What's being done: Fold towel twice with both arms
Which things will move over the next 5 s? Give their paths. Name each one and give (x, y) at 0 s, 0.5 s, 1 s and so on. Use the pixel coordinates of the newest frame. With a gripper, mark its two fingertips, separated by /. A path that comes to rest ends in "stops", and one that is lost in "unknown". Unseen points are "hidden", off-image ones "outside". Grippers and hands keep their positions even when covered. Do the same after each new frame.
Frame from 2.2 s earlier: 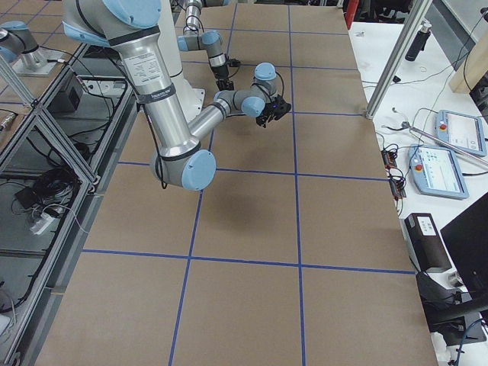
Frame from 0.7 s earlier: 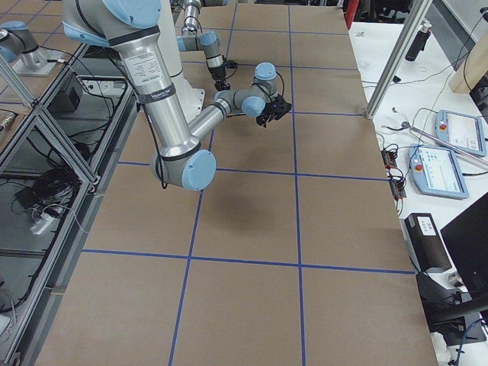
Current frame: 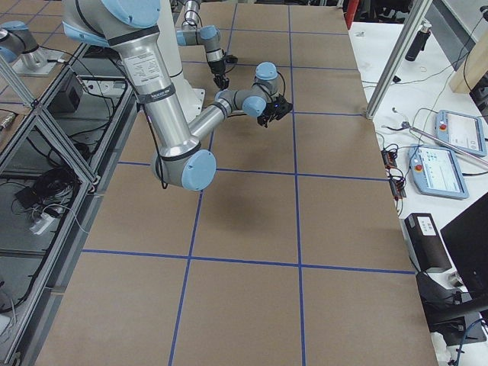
robot's left gripper: (226, 97)/(226, 97) (225, 95)/(225, 95) (230, 93)/(230, 93) (242, 94)/(242, 94) (254, 95)/(254, 95) (263, 96)/(263, 96) (271, 98)/(271, 98) (279, 98)/(279, 98) (285, 100)/(285, 100) (289, 102)/(290, 102) (295, 104)/(297, 104)

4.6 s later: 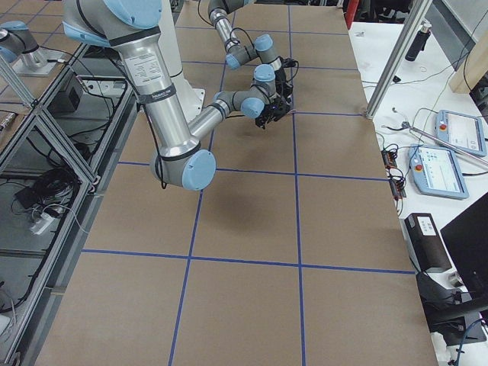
robot's left gripper: (290, 102)/(290, 102) (295, 104)/(299, 104) (300, 99)/(312, 98) (303, 91)/(316, 91) (296, 83)/(309, 82) (294, 80)/(306, 79) stops
robot's right gripper: (277, 117)/(264, 128) (277, 119)/(263, 129) (276, 120)/(262, 131) (278, 114)/(265, 125) (278, 107)/(267, 118) (280, 105)/(268, 116) (279, 107)/(269, 116) (279, 109)/(270, 117) (277, 111)/(272, 115) (276, 112)/(276, 112) (280, 109)/(280, 109)

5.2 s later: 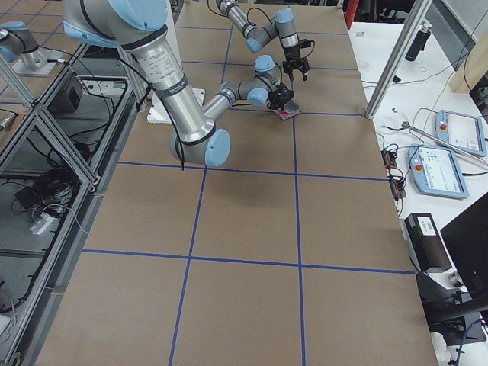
robot's left gripper: (293, 81)/(305, 80) (293, 81)/(305, 81) (293, 81)/(305, 80) (293, 81)/(305, 81) (294, 82)/(306, 80) (294, 86)/(305, 83) (293, 94)/(303, 89) (293, 99)/(302, 94) stops
robot's right gripper: (283, 109)/(283, 110) (287, 110)/(287, 110) (289, 111)/(289, 111) (290, 111)/(289, 112) (294, 107)/(286, 115) (300, 111)/(290, 120) (304, 117)/(291, 129) stops

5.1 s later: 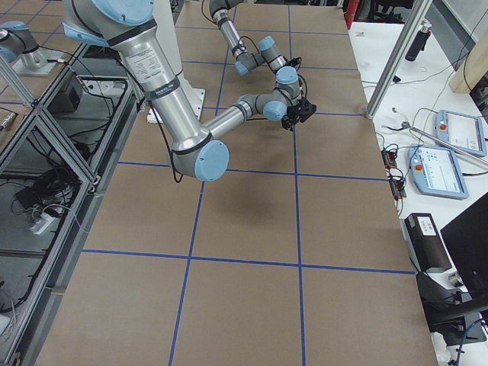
robot's left gripper: (293, 99)/(302, 95) (295, 97)/(305, 93) (301, 95)/(311, 90) (305, 101)/(316, 97) (306, 104)/(316, 100) (318, 90)/(329, 88) (325, 55)/(335, 55) (314, 24)/(315, 29) (301, 6)/(298, 14) (285, 2)/(282, 8) (280, 1)/(277, 8)
robot's right gripper: (305, 118)/(292, 130) (305, 118)/(292, 130) (307, 119)/(293, 131) (308, 120)/(294, 133) (308, 120)/(294, 132) (311, 121)/(297, 133) (322, 132)/(311, 147) (322, 163)/(319, 182) (311, 194)/(314, 215) (302, 207)/(307, 230) (299, 210)/(303, 234)

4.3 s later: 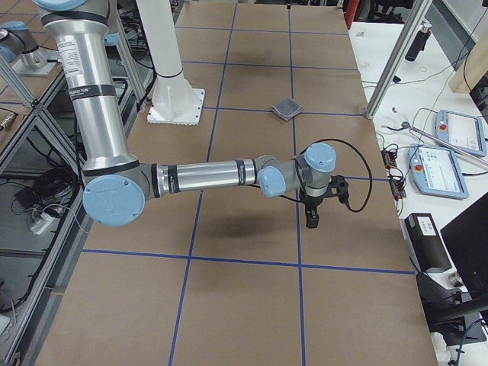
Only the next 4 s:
robot's left gripper: (291, 2)/(288, 9) (281, 2)/(279, 8) (279, 0)/(277, 7) outside/(272, 4) stops
robot's right gripper: (305, 203)/(309, 225) (300, 210)/(304, 233) (298, 211)/(302, 235) (295, 215)/(298, 239) stops

